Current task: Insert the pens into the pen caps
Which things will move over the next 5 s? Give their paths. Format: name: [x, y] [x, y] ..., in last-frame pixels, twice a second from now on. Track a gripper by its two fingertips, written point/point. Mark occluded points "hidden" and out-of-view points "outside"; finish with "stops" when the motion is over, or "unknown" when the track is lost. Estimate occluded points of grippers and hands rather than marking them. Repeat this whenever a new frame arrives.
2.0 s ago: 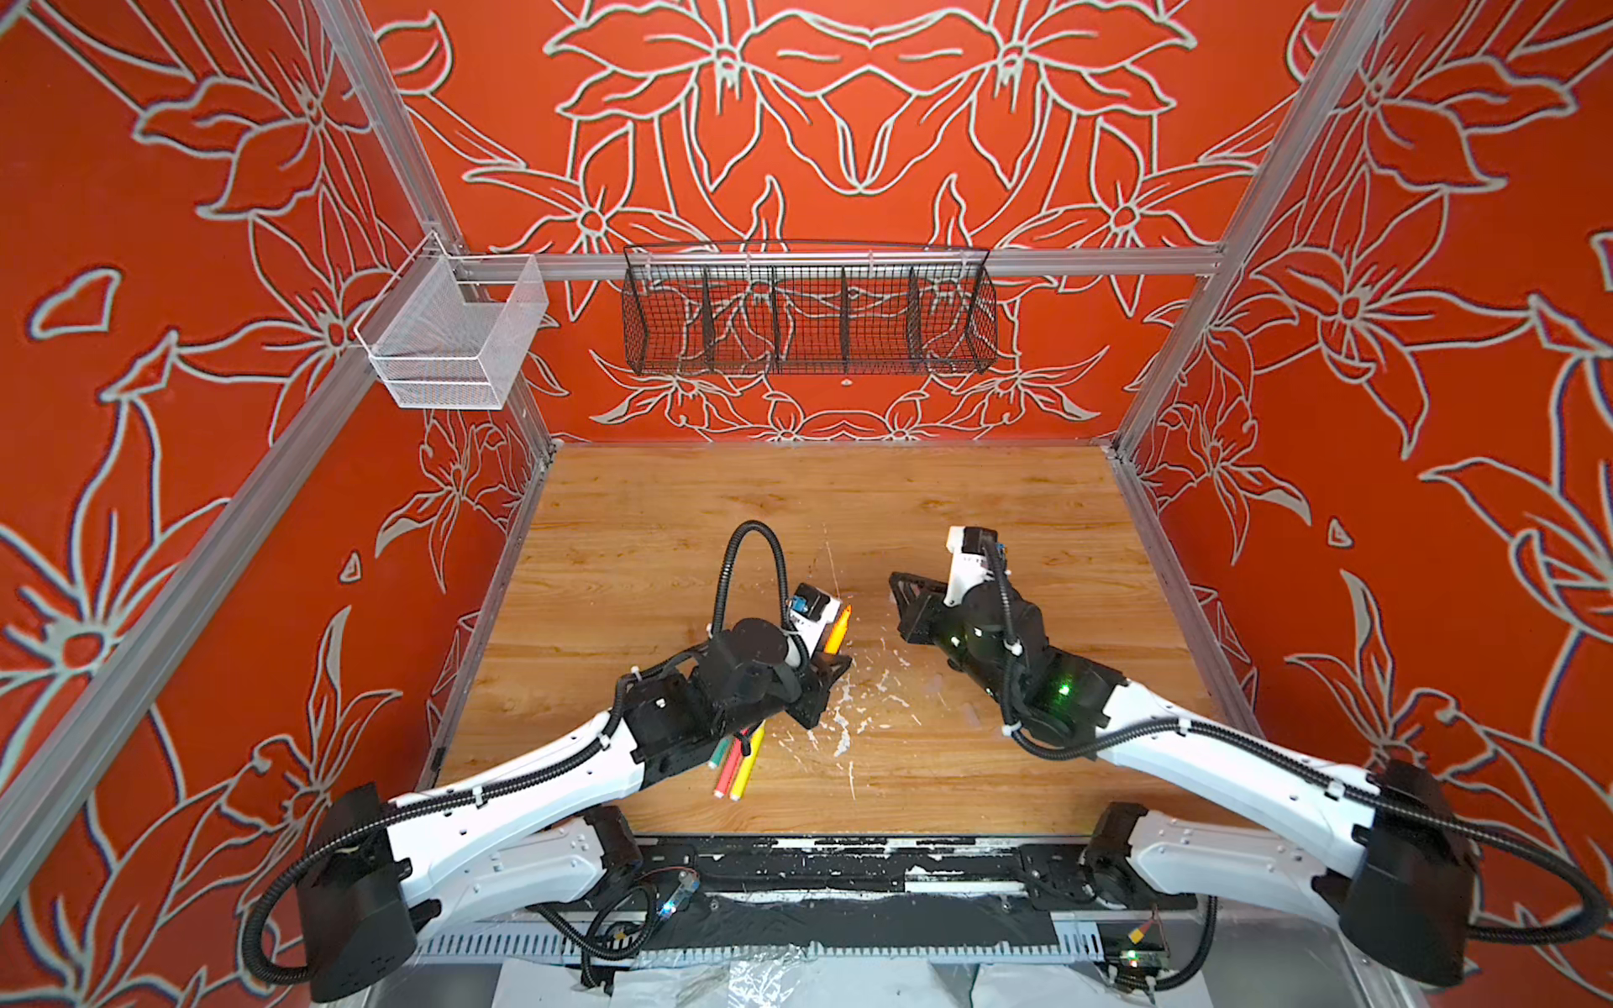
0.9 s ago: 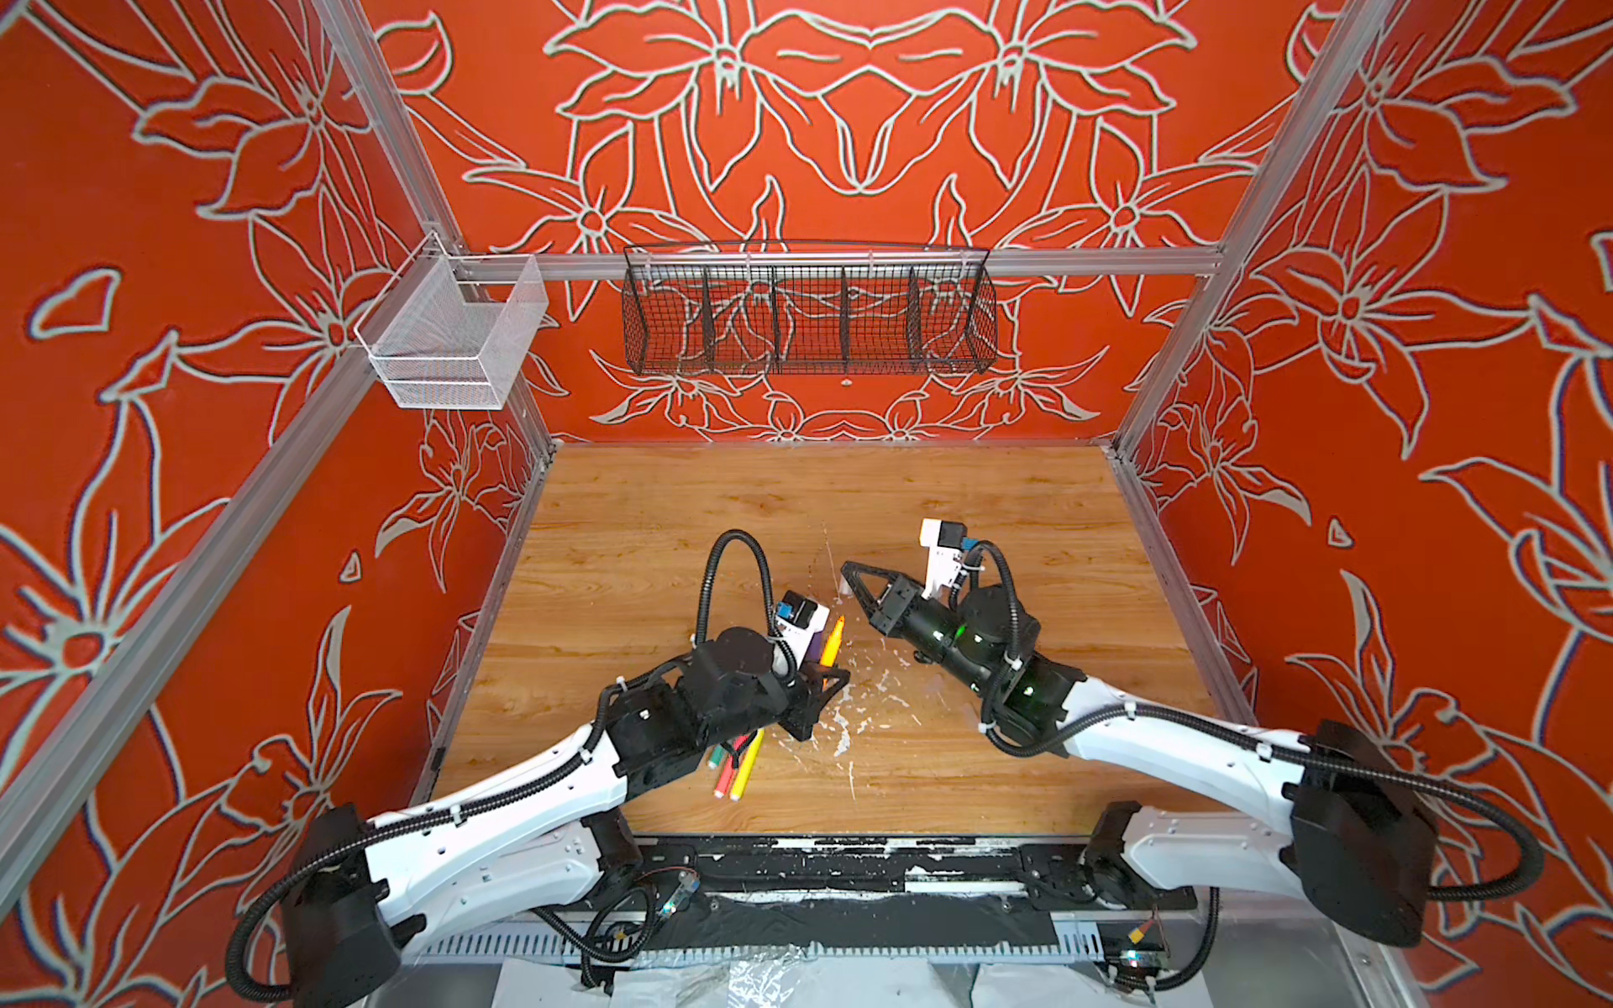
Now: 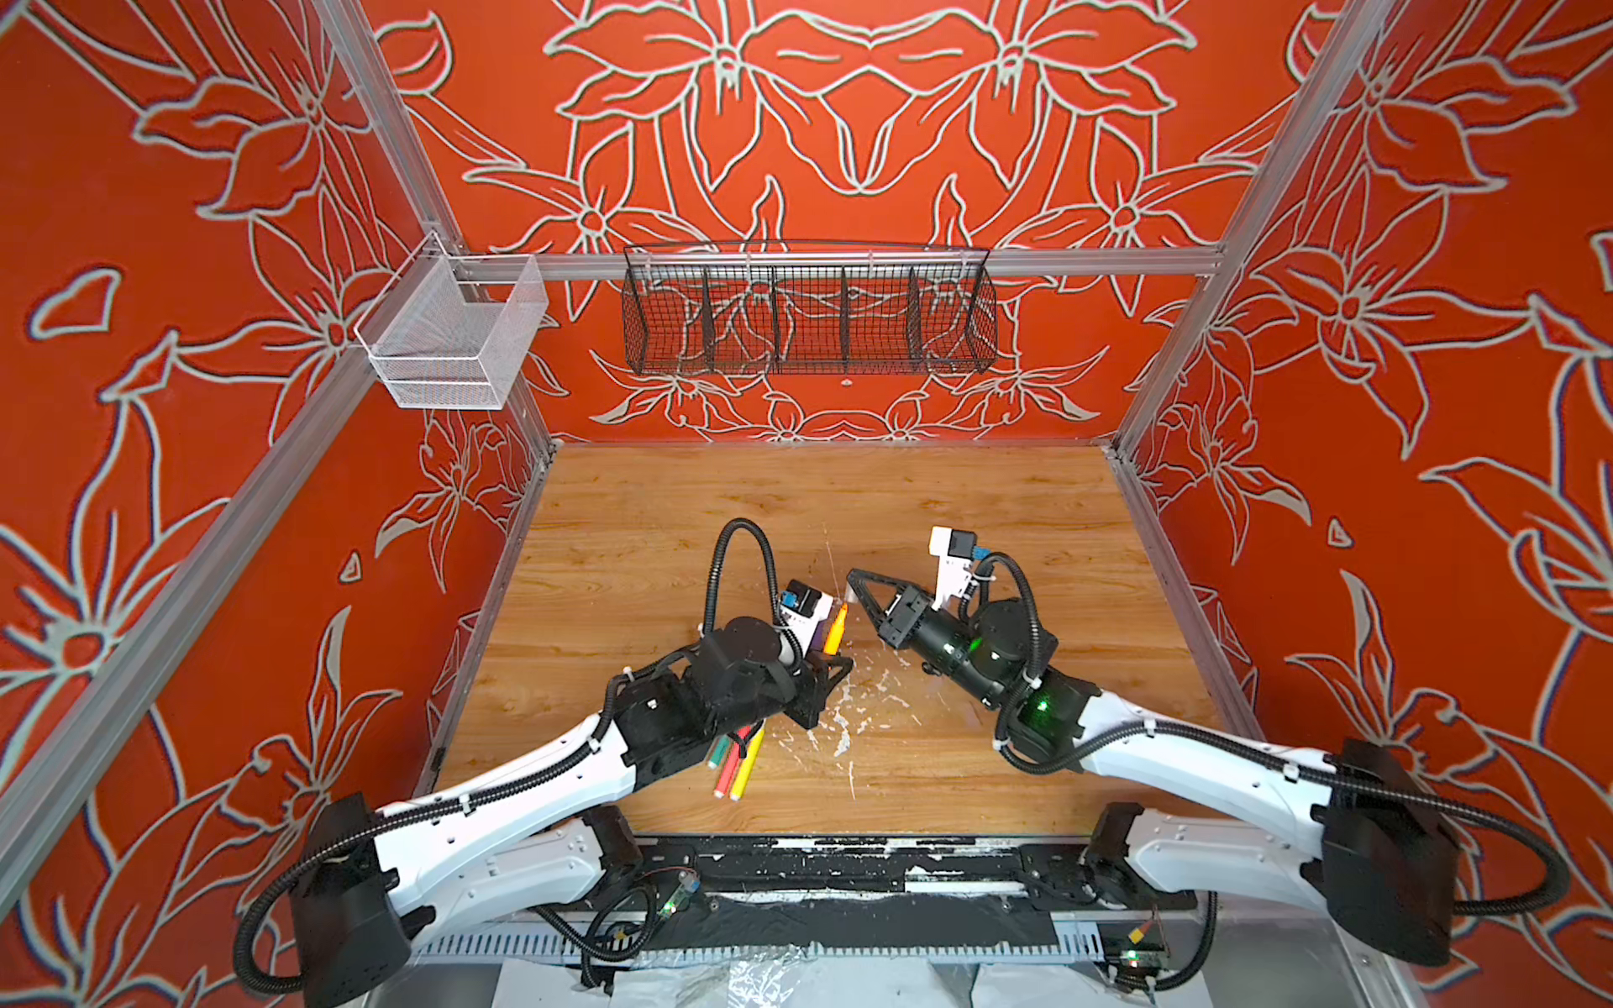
right gripper: [847, 580]/[854, 570] [841, 583]/[849, 575] [844, 583]/[851, 574] [845, 577]/[853, 567] [842, 581]/[850, 573] [844, 590]/[851, 583] [842, 614]/[852, 605] [860, 601]/[882, 596] [845, 597]/[875, 590] [842, 600]/[865, 592] [842, 590]/[862, 585]

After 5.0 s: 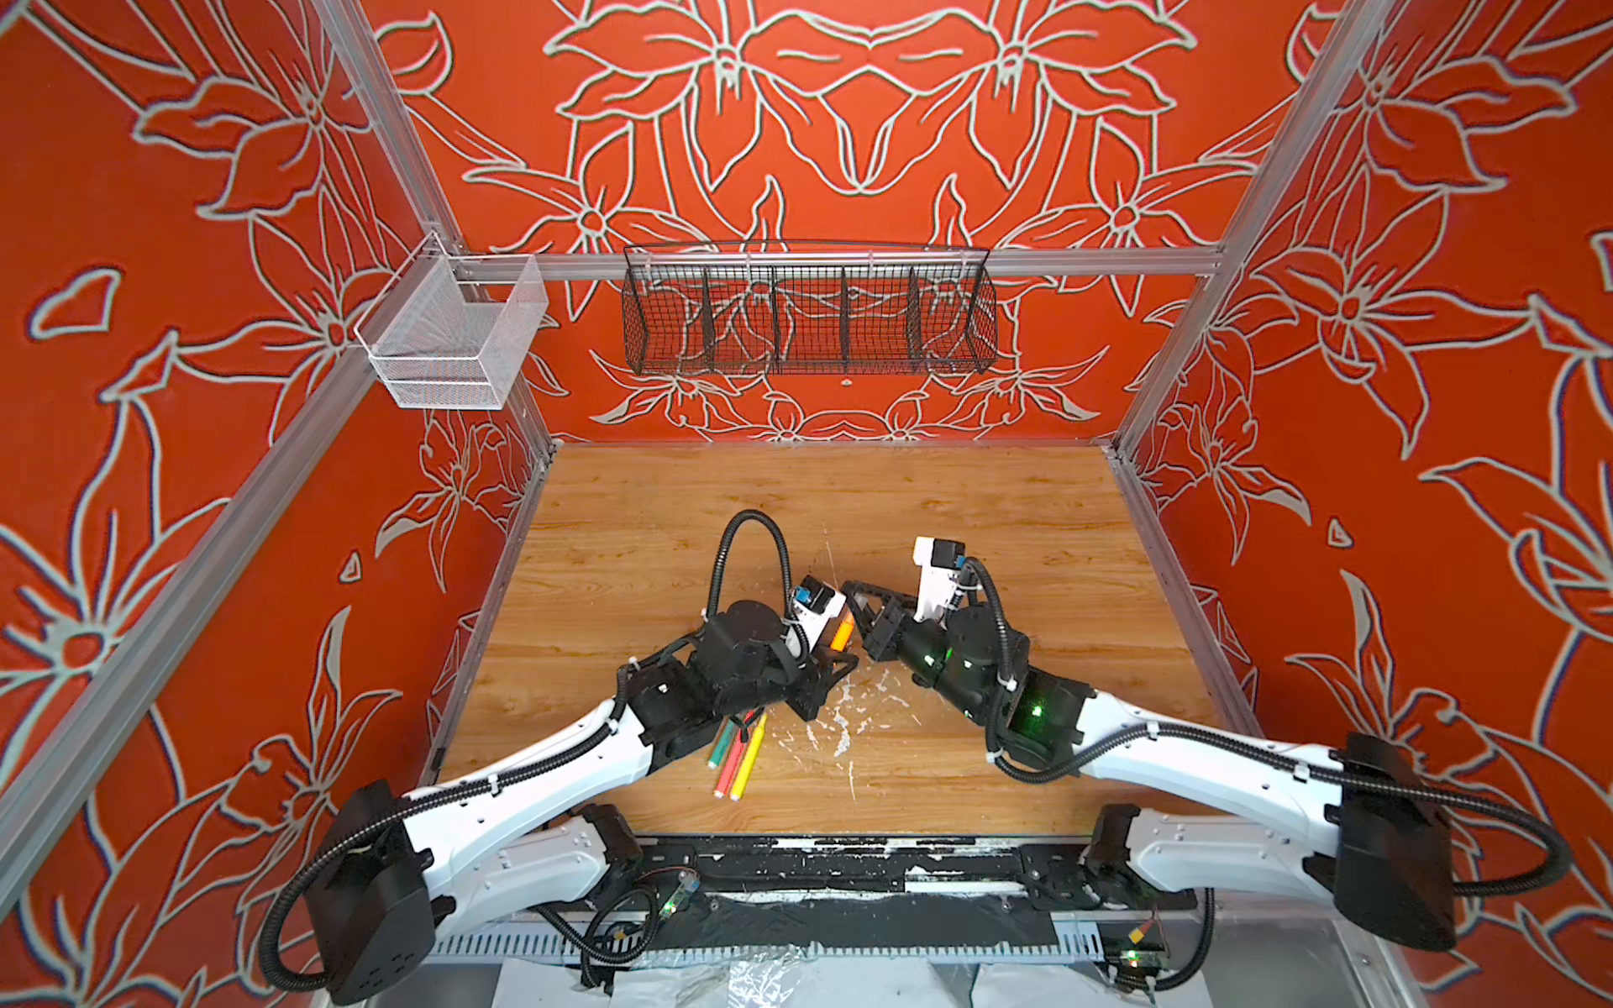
orange pen: [842, 638] [841, 629] [839, 620] [838, 622] hidden hidden hidden [784, 640] stops
translucent orange pen cap: [854, 605] [856, 597] [857, 590] [855, 591] hidden hidden hidden hidden [789, 612] stops
left gripper: [832, 653]/[857, 660] [830, 643]/[854, 651] [829, 633]/[852, 643] [827, 634]/[850, 644] [807, 638]/[827, 646] [774, 643]/[789, 648] [781, 648]/[796, 650] [779, 648]/[796, 650] [749, 653]/[771, 658] [751, 731]/[779, 736] [742, 754]/[772, 761]
right gripper: [842, 590]/[862, 585] [843, 582]/[859, 575] [844, 575]/[857, 564] [844, 578]/[857, 568] [888, 600]/[896, 581] [960, 633]/[960, 600] [990, 635]/[998, 602] [1011, 635]/[1023, 602] stops

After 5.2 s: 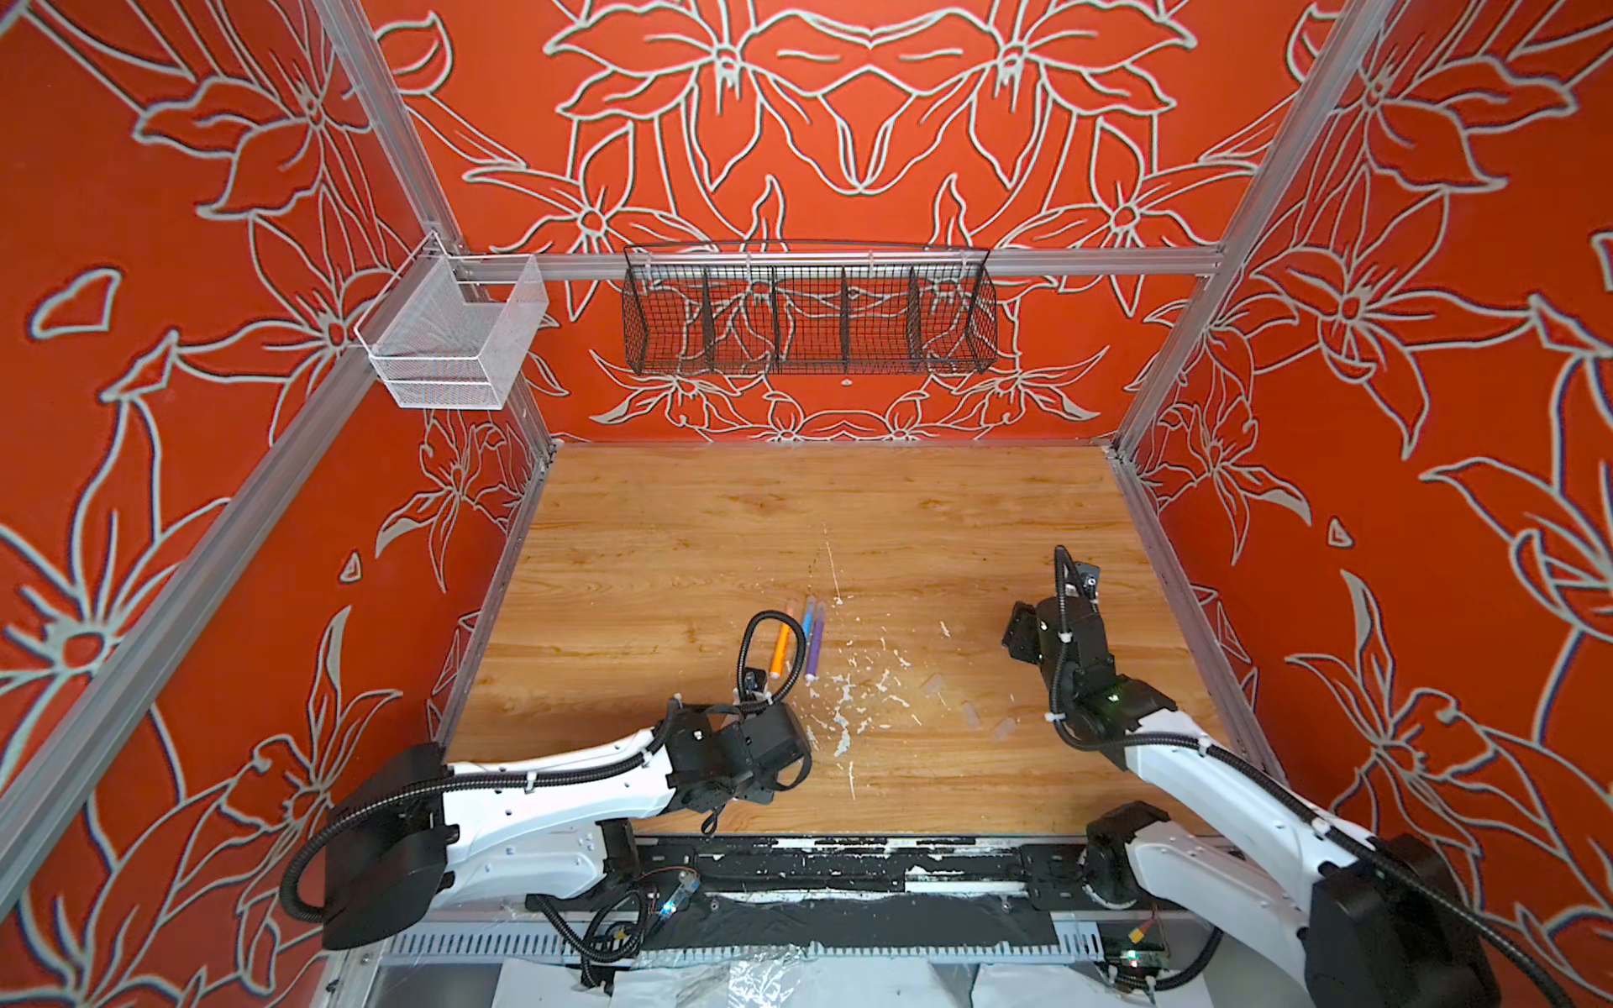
yellow pen: hidden hidden hidden [809, 685] [821, 687] [827, 688] [824, 686] [814, 679] [801, 668] [746, 675] [751, 680]
left gripper: [738, 764]/[769, 771] [738, 766]/[761, 771] [738, 766]/[754, 771] [785, 716]/[802, 723] [804, 706]/[824, 713] [809, 704]/[831, 712] [809, 702]/[835, 708] [802, 694]/[828, 700] [789, 683]/[814, 690] [736, 690]/[761, 696] [741, 693]/[761, 701]
right gripper: [1003, 640]/[1018, 605] [1006, 638]/[1018, 602] [1001, 645]/[1011, 612] [893, 656]/[920, 642] [832, 662]/[856, 652] [818, 665]/[841, 654] [815, 667]/[838, 653] [822, 666]/[846, 654] [834, 663]/[862, 655] [930, 706]/[927, 678] [963, 718]/[963, 690]

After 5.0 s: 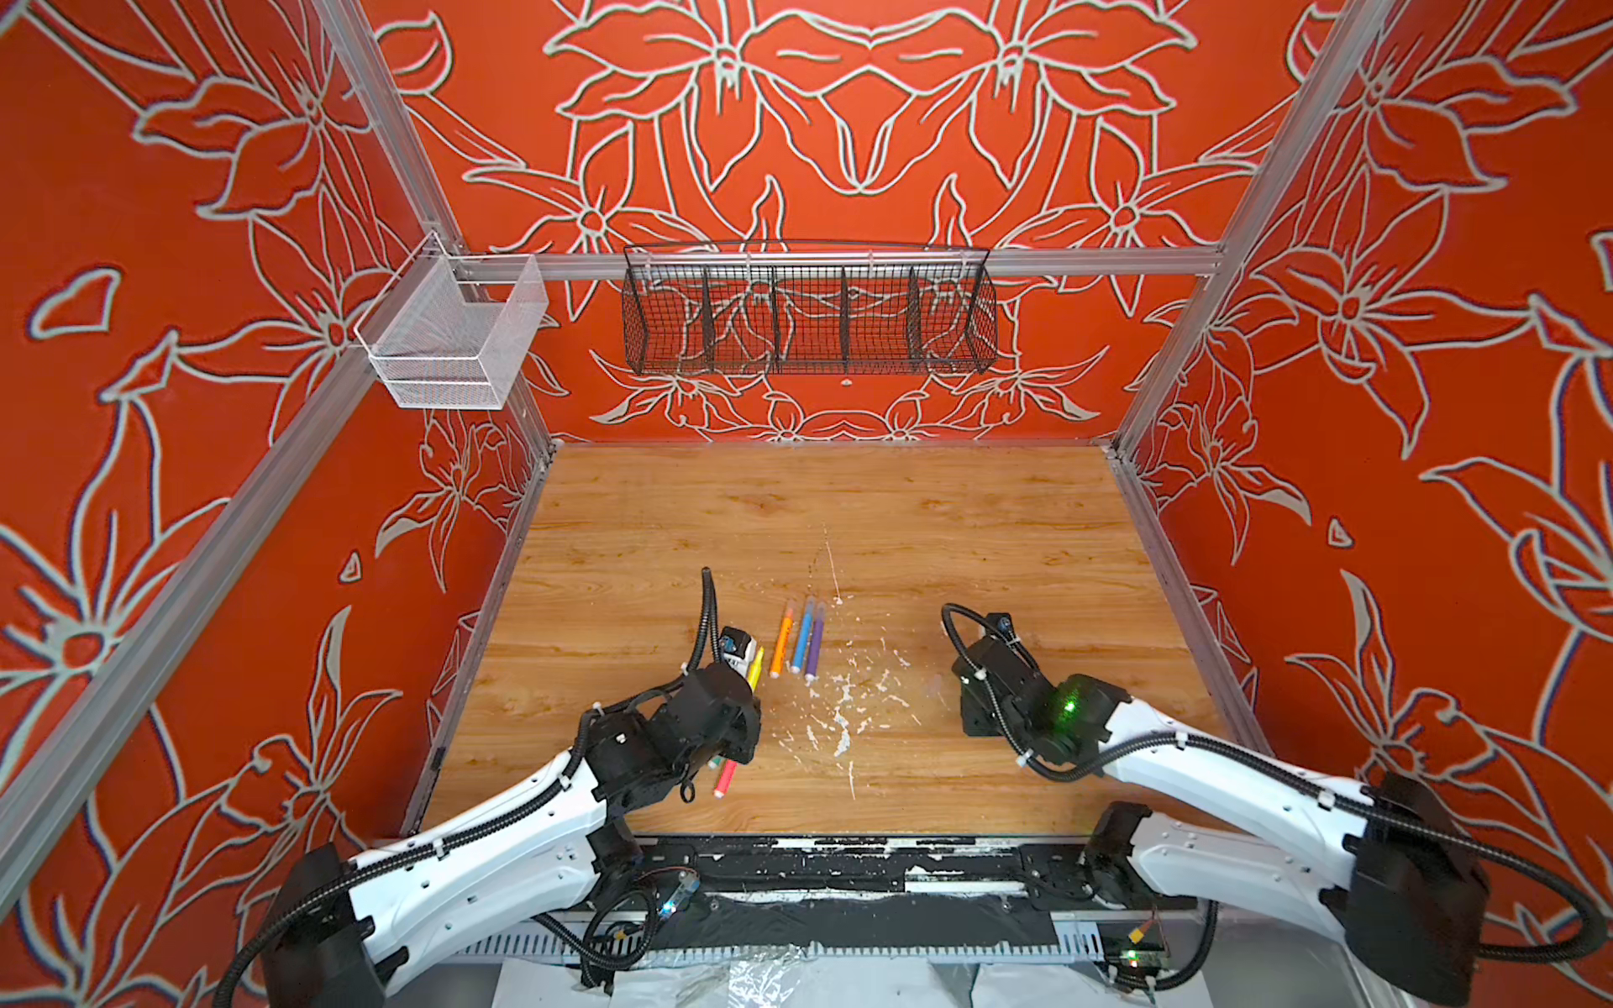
yellow pen: [751, 680] [749, 678] [749, 678] [752, 679] [783, 688] [841, 694] [859, 690] [858, 687] [854, 684] stops
left gripper: [741, 693]/[761, 701] [739, 693]/[759, 698] [738, 693]/[759, 698] [741, 695]/[765, 700] [770, 704]/[795, 711] [828, 710]/[853, 718] [847, 703]/[875, 713] [848, 702]/[876, 710] [844, 698]/[872, 705] stops
right gripper: [963, 718]/[963, 690] [954, 724]/[963, 701] [956, 722]/[968, 706] [956, 714]/[965, 704] [939, 685]/[944, 675] [914, 642]/[920, 632] [872, 628]/[879, 618] [870, 620]/[877, 610] [869, 621]/[876, 611] [863, 626]/[870, 617] [854, 633]/[862, 625]

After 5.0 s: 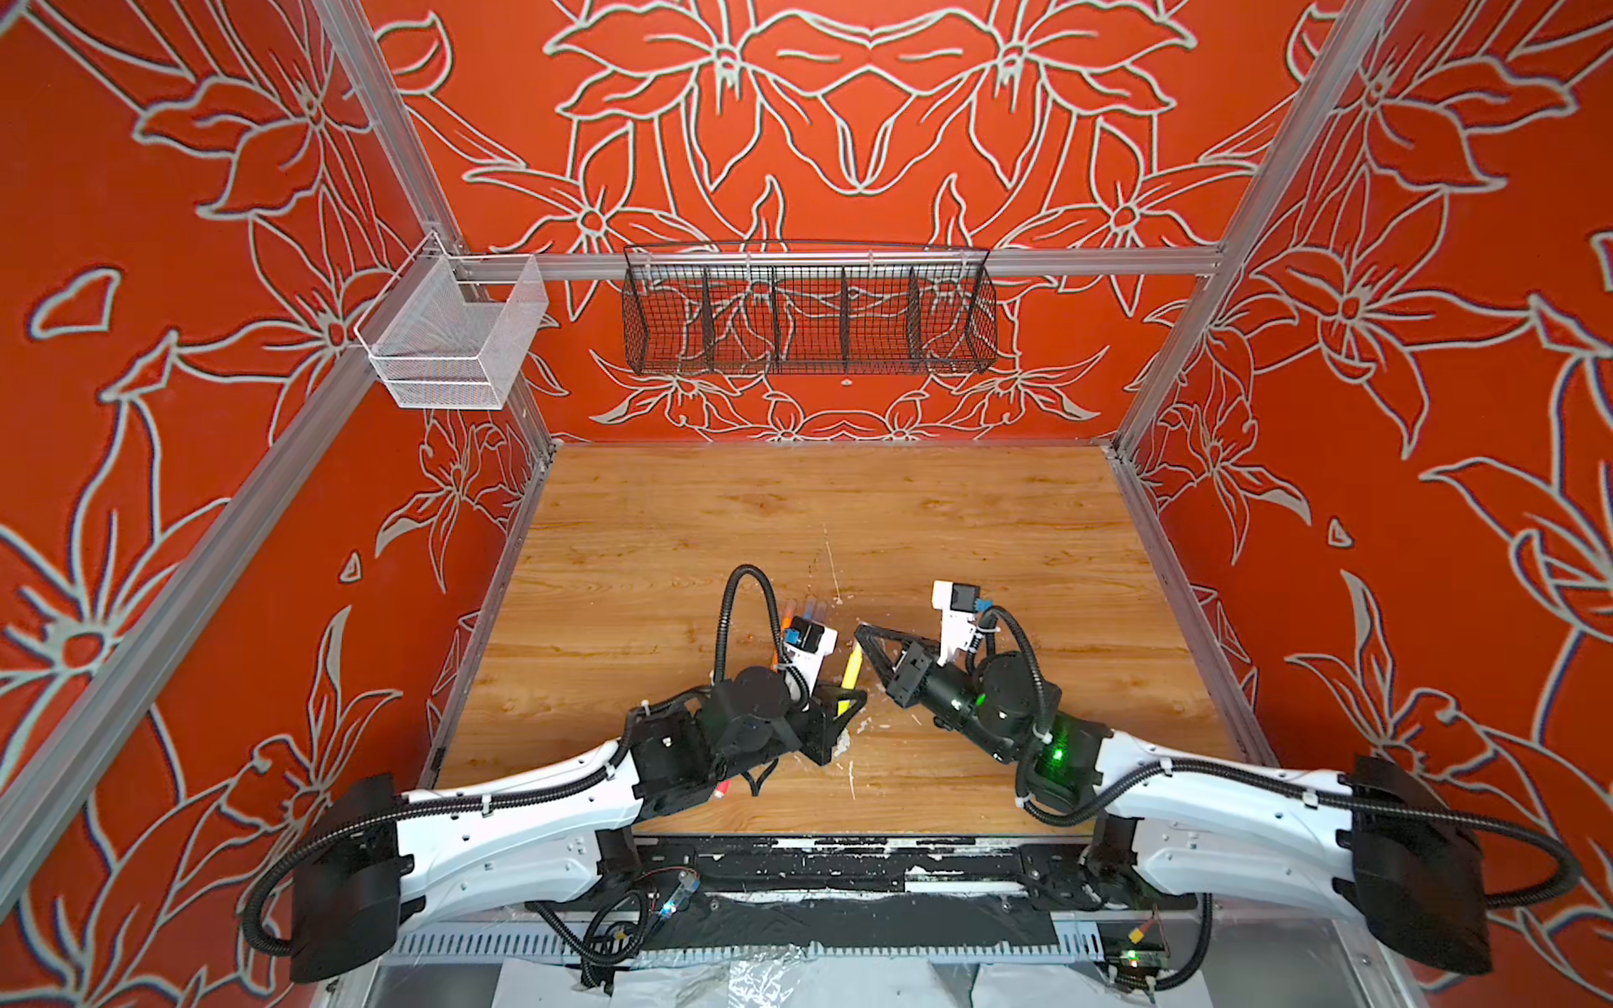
yellow pen: [849, 678] [849, 665] [854, 665] [857, 675] [856, 679] [853, 679] [850, 670] [851, 656] [849, 650] [851, 643] [834, 635]
left gripper: [839, 690]/[867, 698] [837, 678]/[863, 685] [840, 675]/[870, 683] [843, 685]/[871, 692] [843, 689]/[871, 696] [841, 689]/[869, 697] [837, 682]/[864, 690] [836, 669]/[864, 677] [834, 663]/[859, 670] [836, 655]/[862, 663] [821, 647]/[846, 655]
right gripper: [854, 633]/[862, 625] [848, 649]/[858, 640] [874, 644]/[900, 634] [876, 628]/[911, 622] [859, 624]/[891, 617] [850, 622]/[875, 616] [846, 617]/[868, 609] [852, 604]/[869, 596] [852, 600]/[867, 592] [856, 591]/[869, 581] [861, 596]/[884, 588]

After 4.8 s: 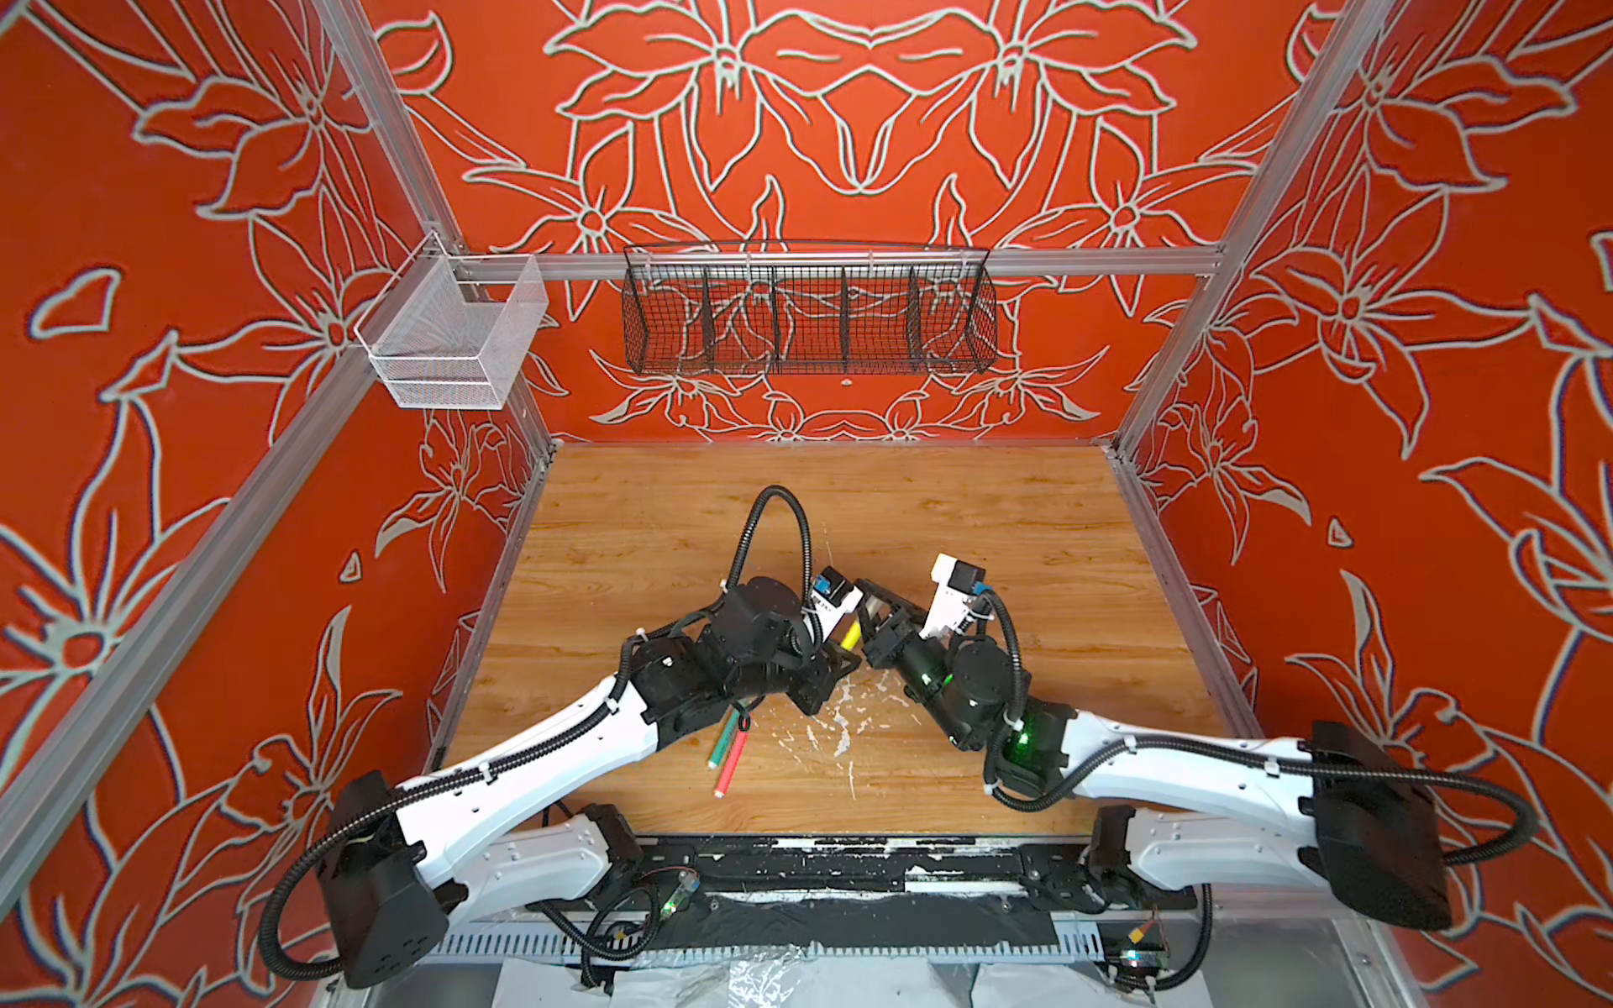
yellow pen: [849, 640] [812, 627] [783, 617] hidden [769, 643] stops
translucent yellow pen cap: [870, 607] [821, 595] [788, 588] hidden hidden hidden [776, 612] stops
left gripper: [834, 650]/[859, 660] [800, 641]/[825, 648] [773, 634]/[795, 639] [765, 639]/[783, 642] [764, 646]/[781, 649] [759, 645]/[784, 650] [741, 721]/[769, 728] [726, 761]/[756, 769] [721, 763]/[749, 771] stops
right gripper: [854, 590]/[867, 580] [871, 606]/[910, 599] [936, 629]/[948, 598] [995, 637]/[1010, 601] [1008, 640]/[1027, 604] stops

